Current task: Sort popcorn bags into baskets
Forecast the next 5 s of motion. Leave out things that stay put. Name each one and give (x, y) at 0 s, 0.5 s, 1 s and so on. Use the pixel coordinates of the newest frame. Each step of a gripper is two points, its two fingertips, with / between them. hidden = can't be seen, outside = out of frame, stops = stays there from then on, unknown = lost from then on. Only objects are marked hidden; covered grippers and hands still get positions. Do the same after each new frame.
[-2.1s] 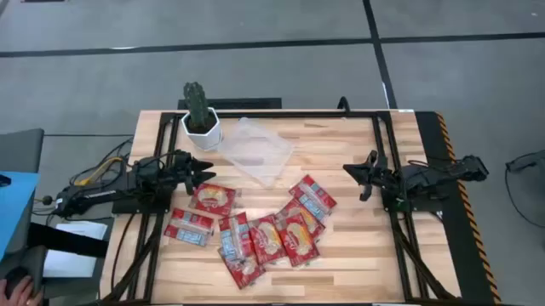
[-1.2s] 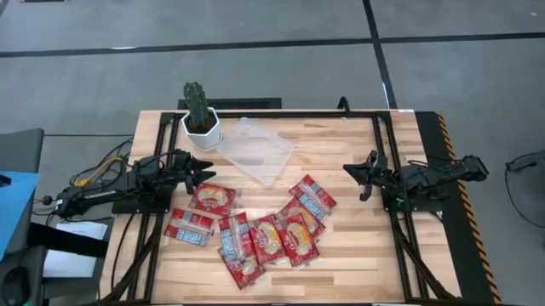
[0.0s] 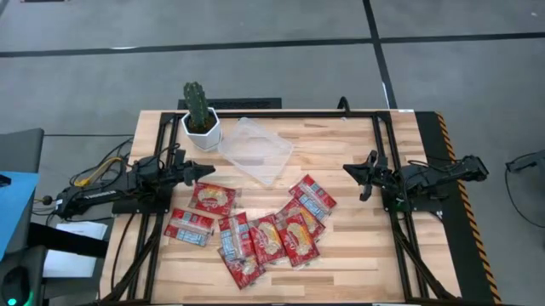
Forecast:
red popcorn bag: (213, 199) (213, 199) (213, 199) (213, 199) (208, 202) (204, 205) (209, 203) stops
red popcorn bag: (188, 227) (188, 227) (188, 227) (188, 227) (187, 233) (186, 239) stops
robot's left gripper: (215, 167)/(215, 170) (214, 163)/(212, 161) (204, 174)/(215, 178) (221, 184)/(223, 195) (210, 205)/(209, 211) (211, 205)/(211, 205) (226, 185)/(226, 185) (243, 159)/(244, 162) (215, 161)/(222, 168) (195, 178)/(205, 181) (193, 187)/(204, 190)
robot's right gripper: (343, 166)/(344, 165) (343, 166)/(344, 165) (343, 167)/(343, 166) (343, 168)/(343, 167) (343, 168)/(343, 167) (343, 168)/(343, 167) (344, 167)/(344, 166) (355, 154)/(355, 154) (364, 152)/(363, 149) (351, 158)/(353, 152) (341, 158)/(346, 150)

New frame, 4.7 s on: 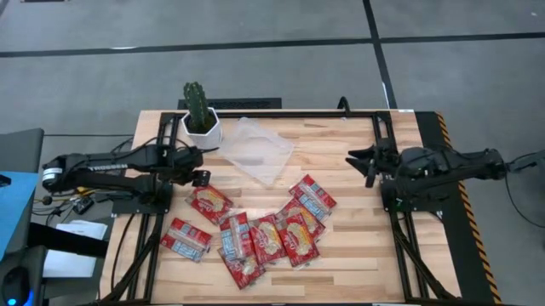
red popcorn bag: (209, 203) (213, 207) (222, 208) (232, 192) (235, 177) (234, 189) (234, 189) (234, 189) (242, 191) (250, 193) (254, 195)
robot's left gripper: (192, 181)/(202, 183) (197, 196)/(206, 198) (205, 201)/(205, 201) (224, 185)/(224, 185) (236, 161)/(236, 161) (226, 174)/(228, 175) (209, 189)/(223, 186) (217, 193)/(228, 186) (227, 193)/(231, 190) (237, 194)/(237, 194) (245, 185)/(245, 185)
robot's right gripper: (345, 159)/(348, 152) (341, 157)/(346, 149) (341, 157)/(346, 150) (342, 157)/(345, 150) (342, 156)/(345, 151) (341, 161)/(344, 155) (334, 169)/(338, 160) (331, 171)/(336, 162) (327, 172)/(331, 163) (322, 171)/(326, 164) (324, 169)/(327, 163)

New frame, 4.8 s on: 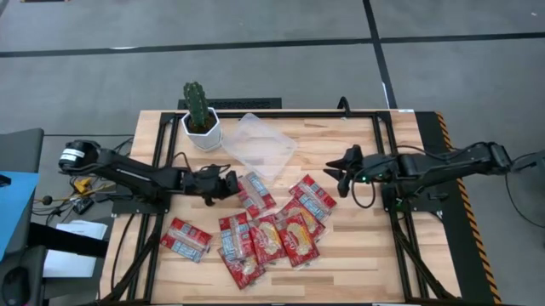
red popcorn bag: (255, 195) (254, 195) (253, 195) (250, 195) (243, 195) (236, 197) (237, 199) (244, 184) (253, 159) (258, 141) (253, 147)
robot's left gripper: (243, 189)/(243, 189) (235, 194)/(237, 193) (225, 198)/(233, 195) (227, 194)/(232, 191) (224, 195)/(230, 193) (223, 193)/(227, 191) (227, 194)/(227, 194) (237, 188)/(237, 188) (249, 150)/(249, 150) (258, 134)/(258, 134) (250, 132)/(254, 134)
robot's right gripper: (323, 170)/(326, 164) (320, 178)/(322, 172) (296, 183)/(296, 182) (275, 190)/(275, 190) (257, 199)/(257, 199) (245, 204)/(246, 204) (248, 199)/(248, 199) (274, 159)/(275, 159) (295, 144)/(296, 143) (297, 152)/(298, 151) (298, 156)/(298, 153)

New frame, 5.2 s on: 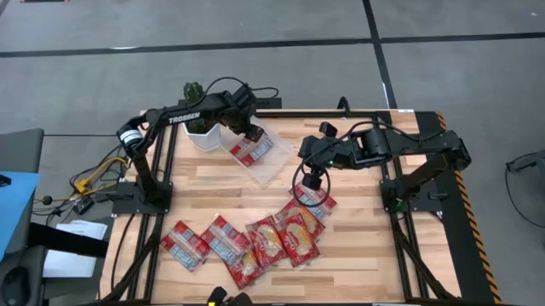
red popcorn bag: (251, 147) (251, 147) (250, 147) (243, 140) stops
red popcorn bag: (185, 246) (185, 246) (185, 246) (185, 246) (185, 246) (185, 246) (187, 246) (216, 236) (243, 220) (249, 213) (249, 213)
red popcorn bag: (226, 240) (226, 240) (226, 240) (226, 240) (226, 240) (226, 240) (226, 240) (241, 227) (269, 208) (281, 200) (281, 200)
red popcorn bag: (241, 263) (241, 263) (241, 263) (241, 263) (241, 263) (241, 263) (241, 263) (249, 260) (263, 256) (269, 255) (269, 255)
red popcorn bag: (267, 241) (267, 241) (267, 241) (267, 241) (267, 241) (267, 241) (267, 241) (281, 242) (304, 242) (313, 241) (313, 241)
red popcorn bag: (297, 240) (297, 240) (297, 240) (297, 240) (297, 240) (297, 240) (297, 240) (309, 239) (335, 241) (347, 243) (347, 243)
red popcorn bag: (301, 222) (301, 222) (301, 222) (301, 222) (301, 222) (301, 222) (301, 222) (309, 220) (326, 217) (334, 215) (334, 215)
robot's left gripper: (248, 132)/(255, 136) (266, 148)/(266, 149) (263, 157)/(263, 157) (253, 150)/(253, 150) (232, 167)/(232, 168) (180, 227)/(181, 228) (174, 246)/(174, 246) (204, 249)/(204, 249) (255, 213)/(255, 213) (253, 200)/(257, 201) (260, 195)/(267, 197)
robot's right gripper: (299, 156)/(300, 154) (300, 156)/(300, 155) (300, 156)/(301, 155) (301, 156)/(302, 155) (306, 157)/(307, 156) (305, 152)/(305, 151) (305, 152)/(305, 151) (305, 151)/(305, 149) (304, 153)/(304, 152) (303, 170)/(304, 169) (300, 182)/(300, 182)

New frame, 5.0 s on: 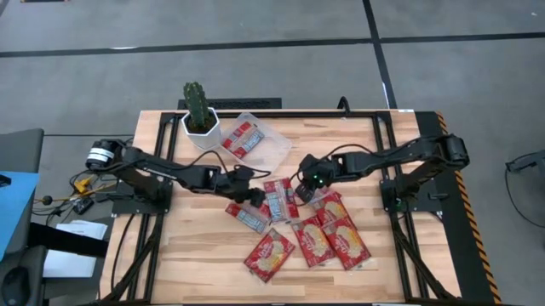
red popcorn bag: (249, 213) (249, 213) (249, 214) (250, 215) (253, 216) (259, 217) stops
red popcorn bag: (281, 200) (280, 200) (280, 200) (279, 200) (280, 203) (284, 208) (293, 195) (265, 151) (259, 148) (261, 154) (263, 157)
robot's left gripper: (260, 195)/(267, 197) (272, 208)/(278, 209) (263, 205)/(270, 207) (268, 208)/(274, 209) (274, 206)/(280, 208) (281, 212)/(282, 212) (295, 202)/(295, 202) (262, 153)/(263, 153) (257, 152)/(257, 152) (259, 159)/(259, 159) (256, 150)/(262, 156)
robot's right gripper: (300, 182)/(300, 182) (304, 192)/(304, 191) (298, 200)/(299, 200) (296, 208)/(297, 207) (291, 210)/(292, 210) (299, 198)/(299, 198) (319, 167)/(319, 166) (320, 163)/(321, 163) stops

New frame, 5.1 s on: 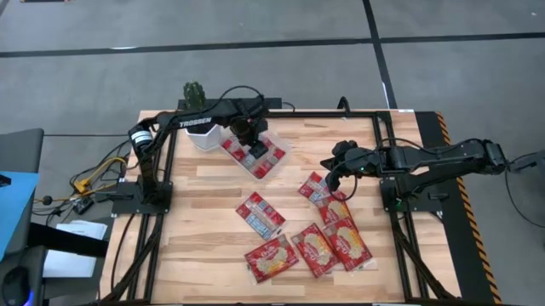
red popcorn bag: (261, 216) (261, 216) (261, 216) (261, 216) (256, 217) (253, 216) (255, 205) (258, 194) (254, 154) (243, 139) (242, 137)
robot's left gripper: (255, 147)/(261, 154) (240, 182)/(246, 189) (241, 220)/(249, 219) (237, 218)/(244, 216) (248, 226)/(255, 222) (250, 223)/(255, 220) (255, 221)/(255, 221) (252, 206)/(252, 206) (248, 153)/(248, 153) (243, 139)/(243, 139) (240, 136)/(240, 136)
robot's right gripper: (320, 163)/(321, 162) (319, 168)/(320, 168) (302, 189)/(302, 188) (288, 204)/(289, 204) (277, 212)/(277, 211) (267, 221)/(267, 220) (277, 204)/(277, 202) (305, 161)/(305, 160) (313, 151)/(313, 150) (315, 151)/(315, 150) (317, 141)/(317, 141)

